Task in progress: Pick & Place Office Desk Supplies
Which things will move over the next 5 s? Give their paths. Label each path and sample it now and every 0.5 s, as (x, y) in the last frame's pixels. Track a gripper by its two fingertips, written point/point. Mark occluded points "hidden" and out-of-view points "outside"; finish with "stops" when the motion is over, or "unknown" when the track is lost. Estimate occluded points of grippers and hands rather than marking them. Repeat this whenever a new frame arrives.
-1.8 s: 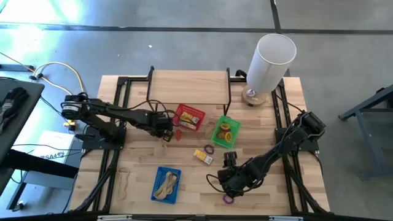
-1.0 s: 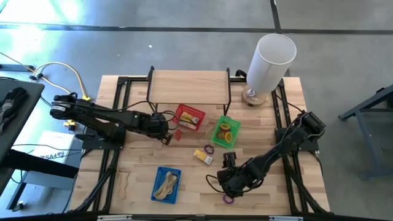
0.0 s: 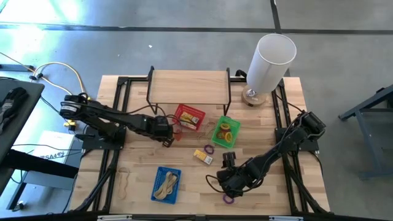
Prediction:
beige rubber band: (165, 136) (167, 149) (169, 163) (170, 175) (171, 181) (170, 181) stops
robot's left gripper: (163, 135)/(163, 135) (171, 135)/(171, 135) (175, 158)/(175, 158) (176, 183)/(176, 183) (175, 188)/(175, 188) (172, 186)/(173, 186) (171, 186)/(171, 186) (167, 182)/(167, 182) (168, 183)/(168, 183) (168, 182)/(170, 184) (166, 180)/(170, 183)
robot's right gripper: (224, 179)/(222, 169) (224, 179)/(222, 169) (225, 182)/(222, 171) (224, 186)/(221, 175) (223, 189)/(220, 178) (223, 190)/(220, 179) stops

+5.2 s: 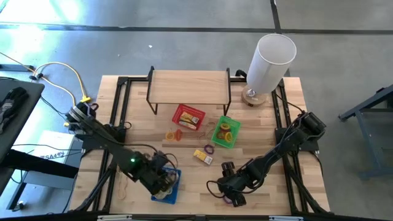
robot's left gripper: (164, 172)/(167, 176) (162, 151)/(164, 156) (162, 149)/(164, 155) (161, 151)/(163, 157) (160, 154)/(162, 159) (163, 147)/(165, 153) (163, 149)/(165, 154) (161, 154)/(162, 159) (158, 160)/(159, 166) stops
robot's right gripper: (226, 194)/(223, 183) (223, 191)/(224, 180) (225, 191)/(228, 181) (228, 197)/(229, 187) (229, 196)/(230, 186) (227, 189)/(227, 189) (228, 184)/(228, 184) (226, 156)/(226, 156) (225, 128)/(225, 128) (224, 133)/(224, 133) (222, 135)/(224, 133)

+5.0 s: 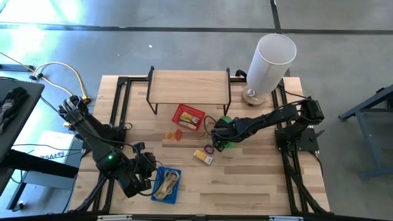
robot's right gripper: (222, 135)/(224, 133) (210, 133)/(214, 125) (214, 172)/(214, 162) (216, 174)/(217, 166) (216, 171)/(218, 164) (212, 166)/(214, 159) (212, 163)/(215, 156) (212, 164)/(215, 157) stops

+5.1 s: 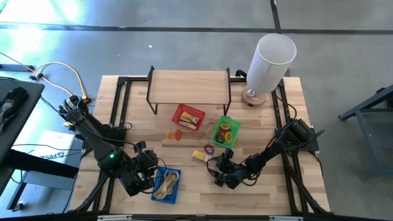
small yellow and white box: (201, 157) (201, 157) (202, 157) (201, 157) (200, 161) (191, 149) (187, 129) (189, 119) stops
robot's left gripper: (159, 161)/(160, 167) (159, 161)/(160, 167) (159, 161)/(160, 167) (159, 160)/(161, 166) (159, 161)/(160, 167) (158, 162)/(159, 168) (155, 167)/(156, 173) (155, 168)/(155, 174) (156, 165)/(157, 171) (156, 165)/(157, 171) (142, 163)/(144, 169)
robot's right gripper: (212, 165)/(215, 156) (212, 162)/(216, 153) (208, 160)/(212, 151) (207, 160)/(209, 153) (203, 166)/(204, 159) (194, 156)/(195, 149) (190, 130)/(192, 125) (193, 126)/(195, 121) (193, 124)/(196, 117) (191, 126)/(194, 116) (202, 140)/(204, 129)

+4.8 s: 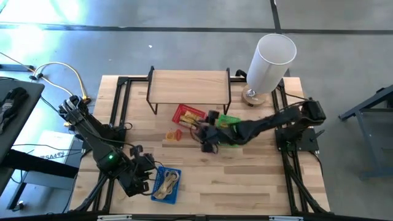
robot's left gripper: (152, 167)/(153, 173) (134, 164)/(136, 169) (135, 161)/(137, 169) (127, 160)/(132, 171) (125, 175)/(129, 186) (123, 173)/(131, 181) (125, 175)/(132, 183) (124, 176)/(131, 184) (125, 176)/(132, 183) (125, 176)/(132, 183) (124, 176)/(130, 181)
robot's right gripper: (195, 132)/(197, 121) (209, 155)/(212, 144) (213, 162)/(217, 150) (213, 163)/(217, 152) (214, 169)/(218, 157) (212, 170)/(216, 159) stops

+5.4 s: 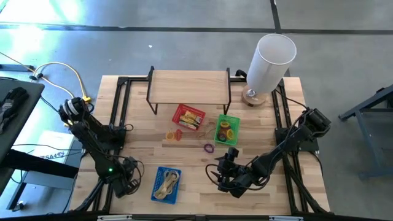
beige rubber band: hidden (138, 182) (144, 181) (161, 189) (168, 190) hidden hidden hidden (165, 190) stops
robot's left gripper: (128, 177)/(128, 177) (135, 172)/(135, 172) (146, 170)/(146, 170) (163, 185)/(163, 185) (169, 191)/(169, 191) (167, 188)/(167, 188) (166, 184)/(166, 184) (160, 176)/(162, 181) (155, 166)/(156, 171) stops
robot's right gripper: (212, 171)/(215, 159) (212, 171)/(215, 159) (212, 171)/(215, 160) (212, 171)/(215, 160) (212, 171)/(215, 160) (212, 171)/(215, 160) (211, 171)/(215, 160) (211, 172)/(214, 160) (206, 161)/(210, 151) (206, 153)/(211, 144) (207, 156)/(211, 148)

